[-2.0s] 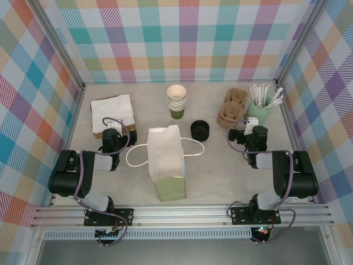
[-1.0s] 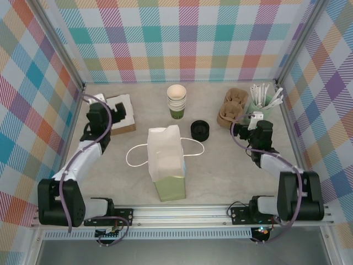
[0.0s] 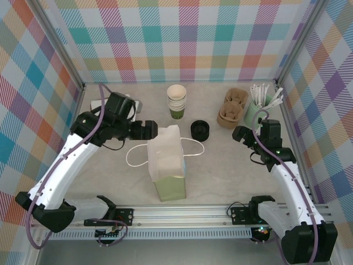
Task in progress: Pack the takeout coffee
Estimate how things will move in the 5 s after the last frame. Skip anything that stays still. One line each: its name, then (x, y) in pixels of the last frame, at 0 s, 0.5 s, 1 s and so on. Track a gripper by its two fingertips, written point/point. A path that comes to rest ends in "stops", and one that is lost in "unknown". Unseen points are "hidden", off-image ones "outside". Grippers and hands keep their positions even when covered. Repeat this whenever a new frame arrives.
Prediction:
green and white paper bag: (167, 163) (167, 163) (163, 163) (146, 151) (146, 134) (145, 115) (149, 101) (154, 100) stops
robot's left gripper: (134, 131)/(154, 131) (142, 133)/(154, 134) (147, 133)/(147, 133) (137, 117)/(137, 117) (130, 103)/(130, 103) (128, 85)/(128, 85) (125, 77)/(127, 76) (119, 75)/(129, 71) (111, 90)/(125, 83) (127, 129)/(138, 118) (132, 138)/(142, 127)
robot's right gripper: (237, 131)/(255, 139) (238, 133)/(255, 141) (238, 133)/(255, 141) (238, 132)/(256, 140) (239, 133)/(257, 141) (238, 133)/(257, 141) (239, 133)/(257, 142) (239, 129)/(258, 138) (228, 119)/(243, 127) (200, 101)/(214, 106) (184, 90)/(194, 94)

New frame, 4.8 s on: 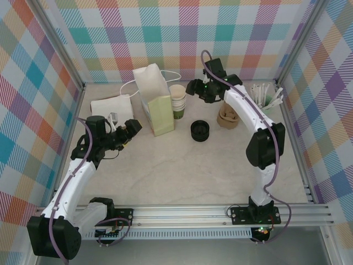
green paper cup: (176, 96) (176, 96) (176, 96) (178, 95) (179, 88) (183, 85) (189, 86) (189, 128) (182, 137) (183, 139) (184, 141)
robot's left gripper: (132, 137)/(142, 126) (132, 138)/(143, 127) (131, 139)/(142, 127) (130, 134)/(141, 122) (129, 129)/(141, 118) (130, 123)/(141, 112) (131, 122)/(141, 111) (146, 132)/(156, 123) (151, 135)/(162, 126) stops
robot's right gripper: (188, 92)/(200, 97) (182, 92)/(188, 95) (185, 92)/(185, 92) (187, 92)/(187, 92) (189, 85)/(189, 85) (193, 84)/(194, 84) (199, 82)/(199, 82) (200, 122)/(200, 122) (191, 132)/(191, 132) (190, 135)/(193, 136) (200, 128)/(208, 128)

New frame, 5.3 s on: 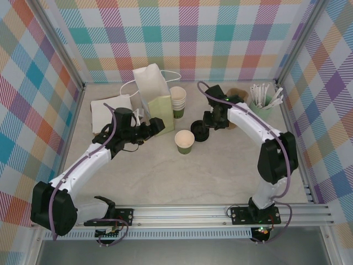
black cup lid: (200, 129) (200, 129) (200, 129) (200, 127) (202, 123) (206, 119) (204, 120) (201, 120) (197, 121) (189, 124) (189, 130)
robot's left gripper: (153, 134)/(165, 126) (154, 135)/(167, 127) (154, 135)/(167, 127) (154, 135)/(166, 127) (154, 131)/(167, 123) (171, 125)/(183, 118) (191, 125)/(203, 120) (197, 123)/(202, 121) (196, 123)/(199, 123) (184, 123)/(187, 124) (186, 128)/(188, 131)
robot's right gripper: (207, 125)/(215, 125) (204, 124)/(211, 124) (205, 127)/(210, 126) (207, 126)/(209, 126) (209, 121)/(211, 121) (214, 118)/(217, 118) (212, 121)/(214, 121) (209, 120)/(211, 120) (206, 121)/(211, 122) (208, 116)/(218, 121) (205, 113)/(212, 127)

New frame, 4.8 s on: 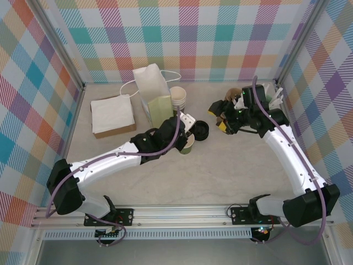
black cup lid: (188, 129) (190, 132) (191, 132) (193, 132) (195, 132) (200, 130) (196, 130) stops
robot's left gripper: (183, 128)/(186, 130) (187, 126)/(190, 129) (188, 126)/(190, 129) (188, 127)/(193, 133) (179, 122)/(194, 138) (170, 118)/(187, 127) (180, 121)/(193, 125) (186, 127)/(198, 129) (189, 128)/(199, 130) stops
robot's right gripper: (208, 112)/(216, 124) (197, 115)/(203, 129) (192, 121)/(196, 130) (193, 123)/(195, 127) (195, 124)/(197, 127) (198, 122)/(199, 124) (194, 120)/(195, 122) (193, 121)/(194, 122) (192, 119)/(193, 121) (191, 120)/(192, 122) (190, 121)/(191, 123)

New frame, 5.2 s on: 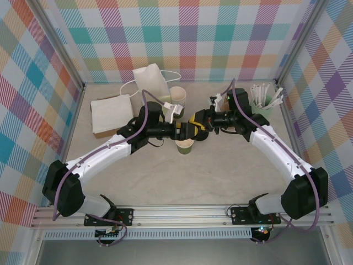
black cup lid: (193, 129) (190, 130) (186, 130) (185, 133) (185, 135) (184, 137) stops
robot's left gripper: (188, 129)/(197, 130) (187, 129)/(195, 131) (179, 133)/(189, 136) (177, 133)/(188, 139) (177, 134)/(188, 140) (177, 135)/(187, 141) (177, 135)/(187, 142) (177, 134)/(189, 142) (177, 135)/(190, 144) (177, 133)/(192, 142) (166, 131)/(181, 131)
robot's right gripper: (190, 121)/(191, 123) (189, 120)/(191, 124) (196, 122)/(204, 128) (217, 136)/(238, 139) (222, 143)/(243, 144) (224, 144)/(245, 146) (224, 145)/(245, 146) (223, 145)/(244, 146) (222, 145)/(243, 146) (218, 145)/(239, 147) (198, 131)/(216, 134)

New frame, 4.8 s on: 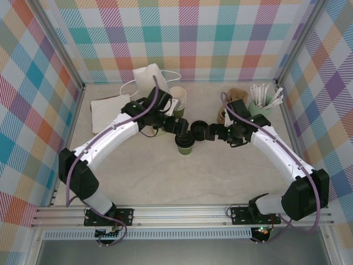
robot's left gripper: (169, 125)/(185, 128) (167, 137)/(181, 136) (170, 140)/(182, 139) (171, 142)/(182, 141) (171, 143)/(182, 141) (172, 143)/(182, 142) (172, 142)/(182, 142) (169, 141)/(182, 140) (157, 124)/(174, 124) (142, 120)/(161, 119) (139, 121)/(159, 119)
robot's right gripper: (208, 136)/(227, 139) (189, 131)/(205, 134) (189, 134)/(202, 137) (190, 135)/(201, 138) (190, 136)/(200, 139) (191, 137)/(200, 139) (190, 137)/(200, 139) (192, 134)/(206, 136) (188, 138)/(207, 136) (178, 142)/(196, 136) (178, 145)/(196, 138)

